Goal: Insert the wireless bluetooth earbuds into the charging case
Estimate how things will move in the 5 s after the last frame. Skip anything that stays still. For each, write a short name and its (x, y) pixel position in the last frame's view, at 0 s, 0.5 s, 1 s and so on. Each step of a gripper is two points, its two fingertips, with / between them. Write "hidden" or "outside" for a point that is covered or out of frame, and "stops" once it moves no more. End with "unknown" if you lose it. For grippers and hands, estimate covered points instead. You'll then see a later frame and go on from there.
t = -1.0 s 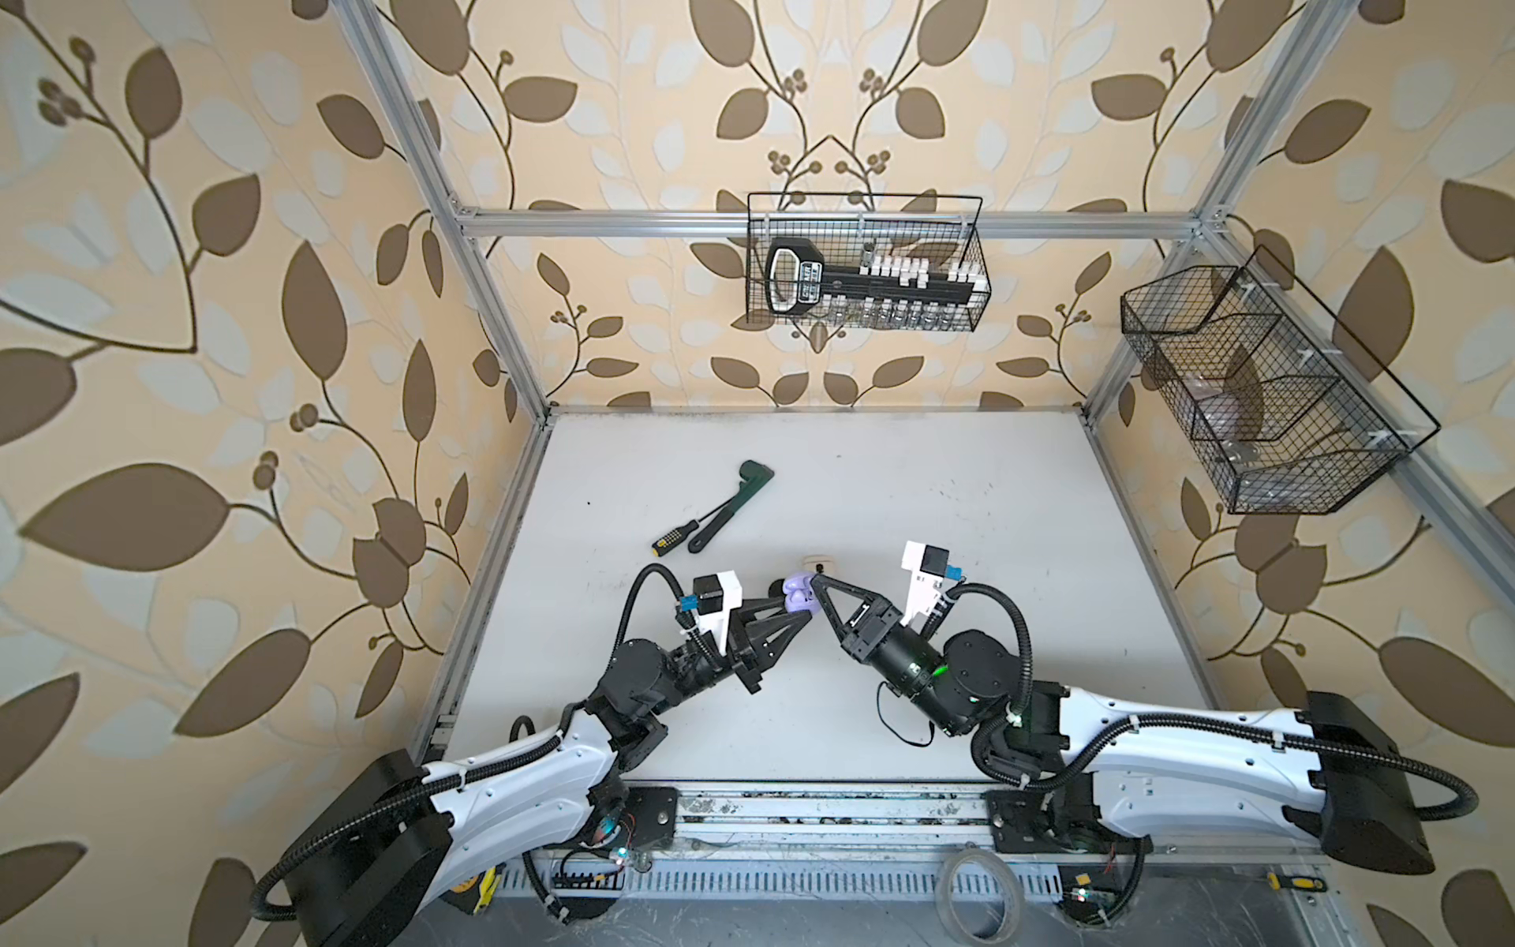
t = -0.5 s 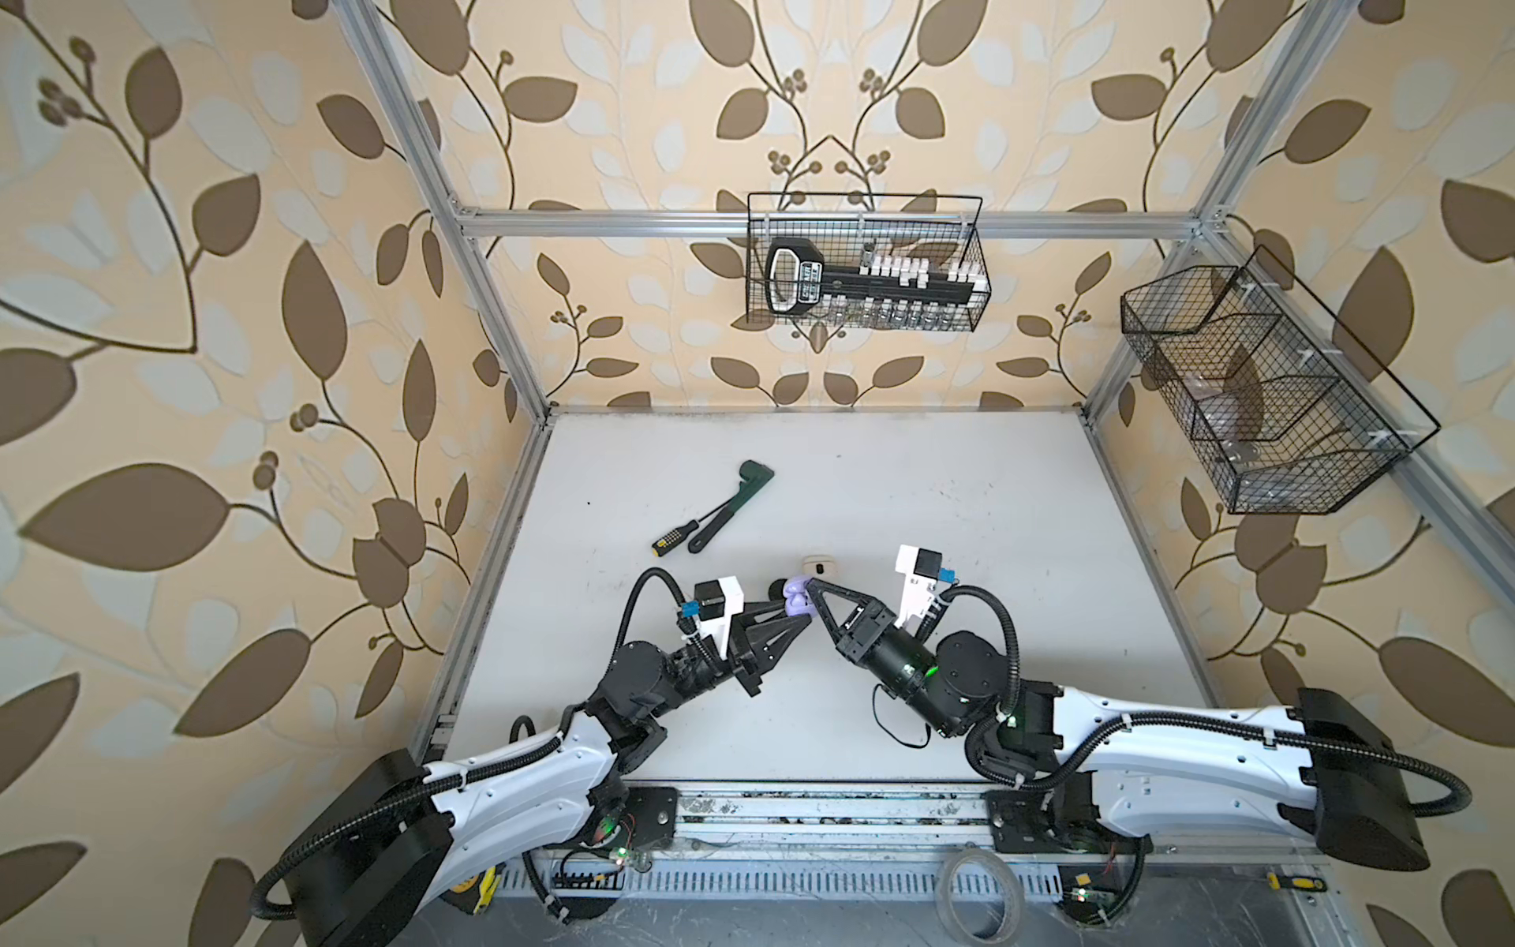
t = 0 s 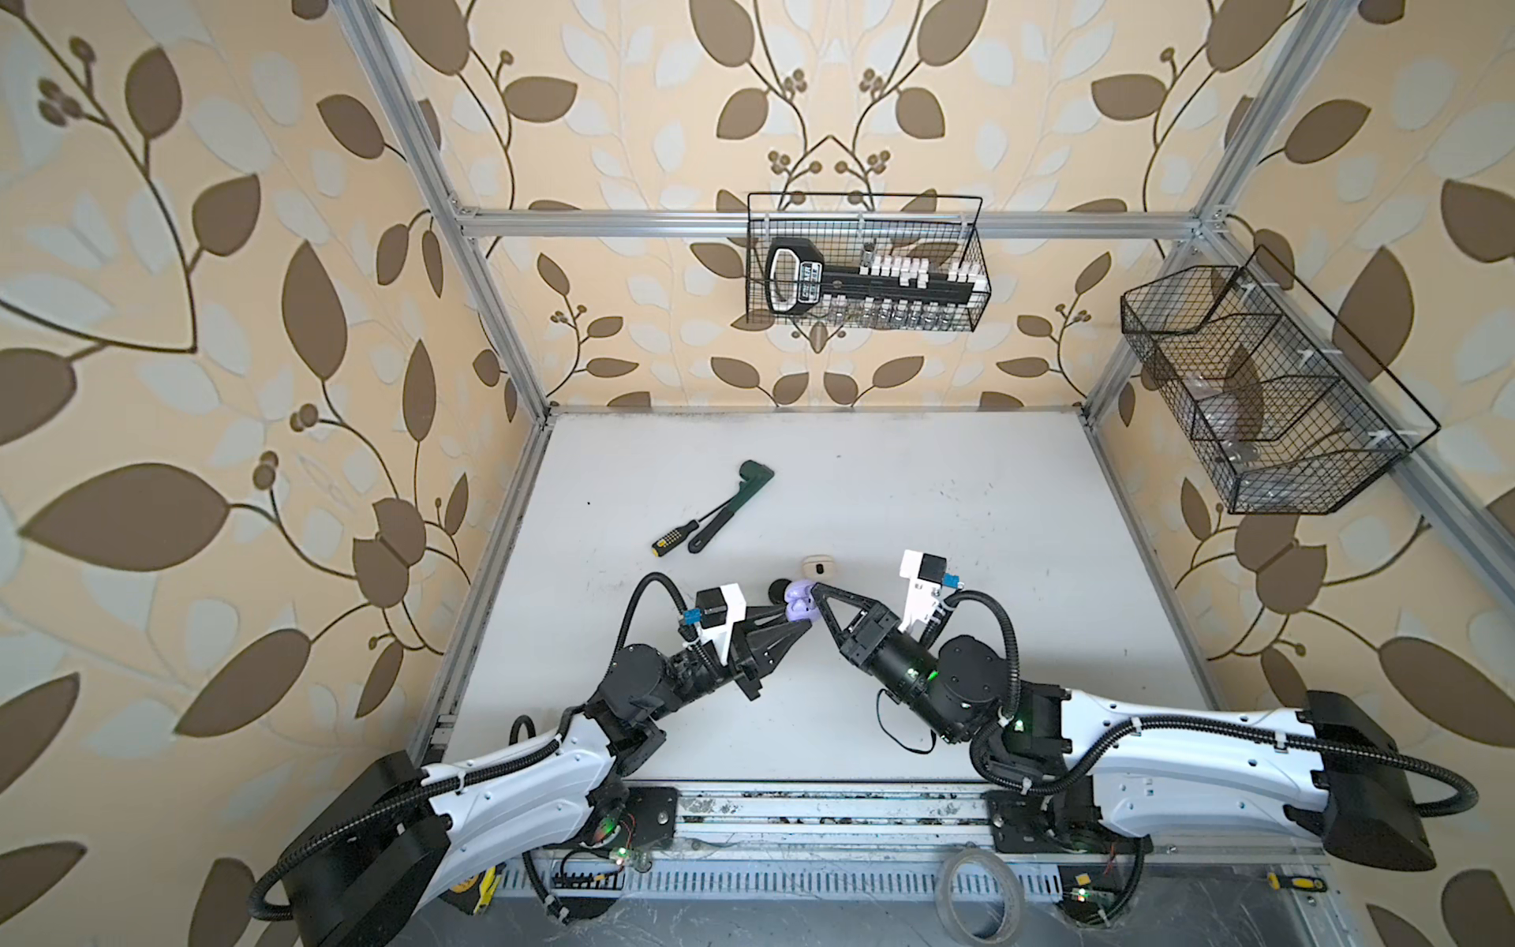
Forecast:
purple earbud charging case: (800, 601) (798, 597) (801, 599) (803, 602) (806, 608) (808, 615) (814, 625) (825, 640) (818, 625) (819, 612) (850, 627)
robot's left gripper: (801, 607)/(805, 616) (797, 606)/(802, 615) (795, 605)/(800, 614) (801, 611)/(805, 620) (805, 616)/(809, 625) (807, 623)/(811, 632) (812, 632)/(814, 642) (821, 648)/(822, 659) (824, 652)/(825, 662) (808, 616)/(814, 617) (852, 646)/(859, 645)
robot's right gripper: (815, 589)/(818, 591) (815, 586)/(824, 592) (820, 569)/(842, 569) (827, 598)/(841, 593) (826, 606)/(837, 601) (820, 611)/(826, 607) (860, 599)/(872, 592) (833, 612)/(842, 606) (825, 635)/(833, 623) (945, 545)/(1002, 555) (1018, 521)/(1077, 551)

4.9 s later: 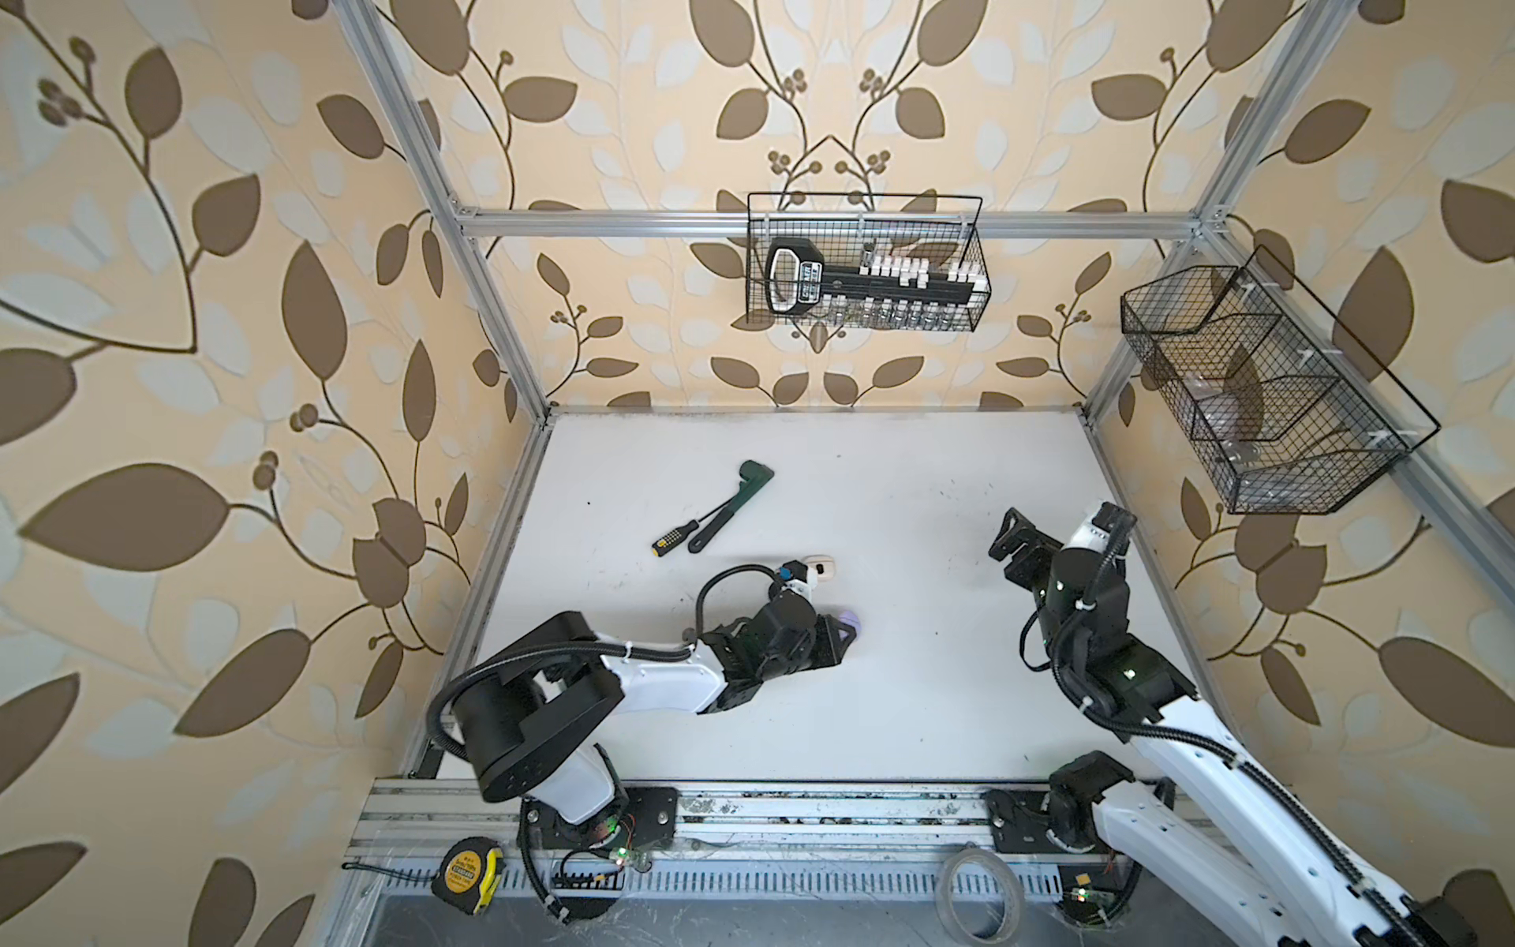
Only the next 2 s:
robot's left gripper: (845, 633)/(851, 632) (861, 641)/(883, 635) (777, 609)/(832, 604) (579, 581)/(637, 563) (582, 572)/(638, 560)
robot's right gripper: (1010, 513)/(1068, 543) (1024, 547)/(1090, 569) (1019, 548)/(1085, 565) (997, 550)/(1058, 557) (991, 551)/(1052, 556)

